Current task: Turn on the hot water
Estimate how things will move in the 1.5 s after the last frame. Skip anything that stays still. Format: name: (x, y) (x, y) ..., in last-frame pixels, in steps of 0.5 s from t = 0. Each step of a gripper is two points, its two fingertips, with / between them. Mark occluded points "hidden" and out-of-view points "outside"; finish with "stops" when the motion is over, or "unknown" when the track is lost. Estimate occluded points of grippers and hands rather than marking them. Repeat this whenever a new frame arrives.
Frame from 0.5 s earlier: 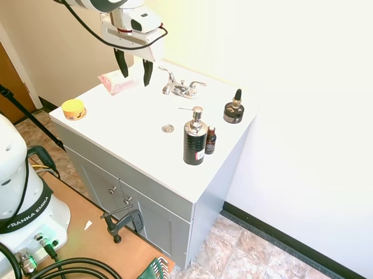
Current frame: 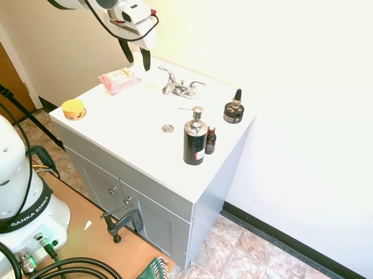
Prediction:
robot gripper with black fingers: (131, 63)/(147, 71) (154, 61)/(168, 67) (162, 65)/(176, 69) (166, 70)/(179, 74)

